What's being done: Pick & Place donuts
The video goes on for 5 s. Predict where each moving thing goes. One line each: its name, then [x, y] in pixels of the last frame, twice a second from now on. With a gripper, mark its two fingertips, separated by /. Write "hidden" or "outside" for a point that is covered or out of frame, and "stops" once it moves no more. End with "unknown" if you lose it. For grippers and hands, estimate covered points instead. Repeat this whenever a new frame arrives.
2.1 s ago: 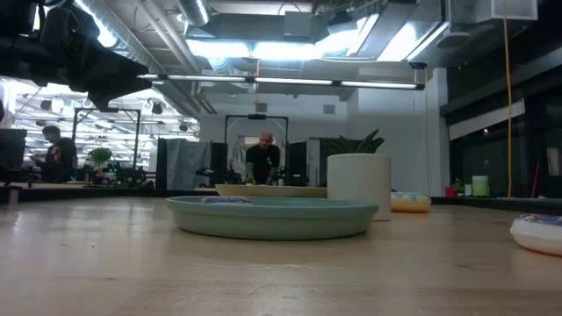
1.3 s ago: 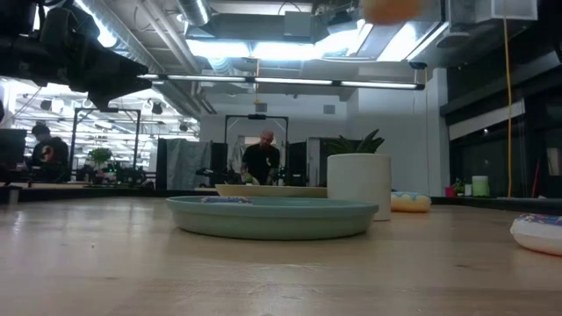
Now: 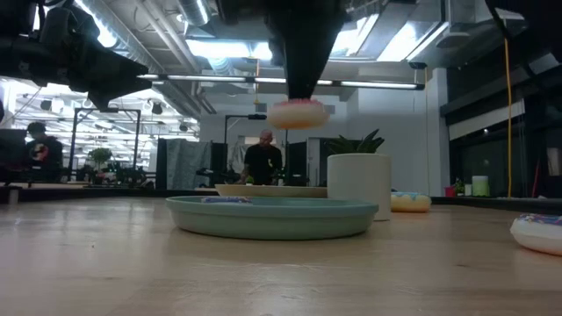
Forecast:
pink frosted donut: [298, 114] [275, 144] [260, 173] [258, 202] [256, 210] stops
robot's right gripper: [298, 116]/[298, 117] [285, 159]/[284, 159] [263, 185]/[263, 185] [260, 204]/[260, 203] [255, 204]/[256, 202] [256, 194]/[258, 191] [274, 155]/[283, 158] [301, 85]/[318, 99] [464, 45]/[467, 64] outside outside

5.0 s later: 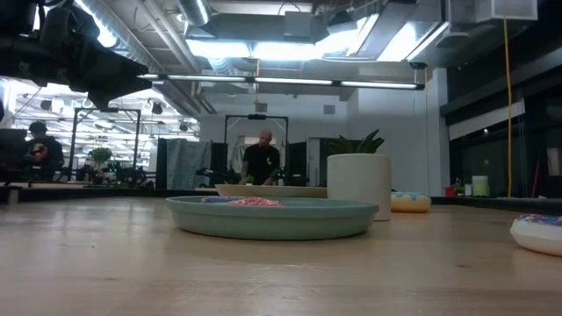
robot's right gripper: outside outside outside outside outside outside outside outside outside [510, 5]/[497, 15] [377, 89]/[372, 92]

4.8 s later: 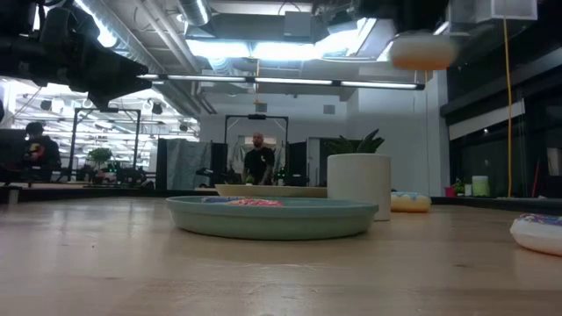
blue frosted donut: [422, 51] [353, 126] [325, 181] [317, 201] [315, 212] [321, 211] [320, 214] stops
robot's right gripper: [415, 60]/[409, 64] [348, 130]/[344, 131] [319, 184]/[315, 182] [312, 202]/[309, 200] [318, 215]/[313, 211] [327, 213]/[313, 204] [314, 165]/[303, 163] [302, 115]/[313, 122] [306, 63]/[331, 82] [353, 66]/[376, 86] [491, 65]/[515, 83]

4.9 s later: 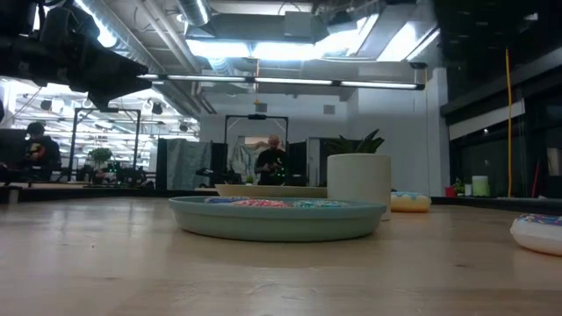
blue frosted donut: hidden hidden hidden hidden hidden hidden hidden hidden [477, 43] [375, 47] [328, 69]
robot's right gripper: [458, 64]/[482, 83] outside outside outside outside outside outside outside [462, 55]/[455, 62] [350, 62]/[347, 68] [303, 78]/[301, 81]

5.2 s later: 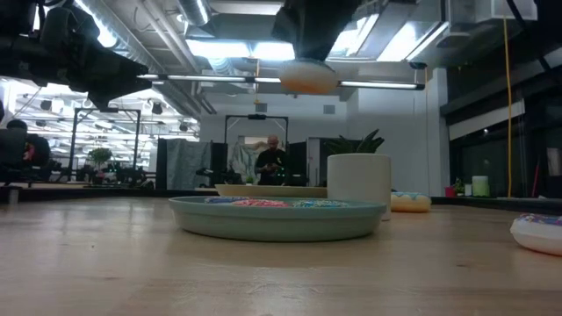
blue frosted donut: [309, 77] [309, 86] [283, 92] [279, 114] [276, 135] [267, 152] [270, 189] [270, 202] stops
robot's right gripper: [308, 84]/[305, 86] [307, 91]/[304, 92] [282, 95]/[280, 95] [267, 103]/[266, 102] [275, 136]/[274, 135] [266, 149]/[265, 149] [269, 194]/[268, 193] [269, 203]/[266, 202] [272, 204]/[263, 196] [254, 177]/[248, 170] [242, 130]/[242, 127]

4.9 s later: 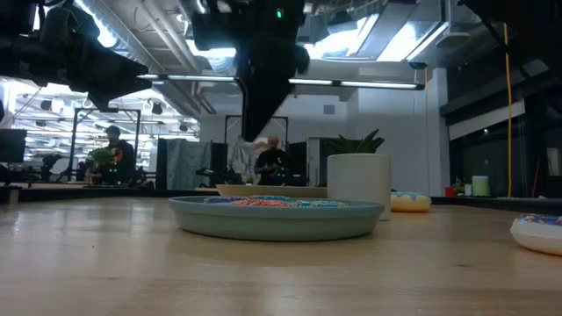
robot's right gripper: [249, 142]/[247, 138] [247, 82]/[247, 85] [259, 65]/[263, 74] [339, 49]/[330, 58] [444, 72]/[432, 82] [482, 101]/[471, 114] [503, 135]/[505, 147] [538, 177]/[547, 187] [559, 220]/outside outside outside

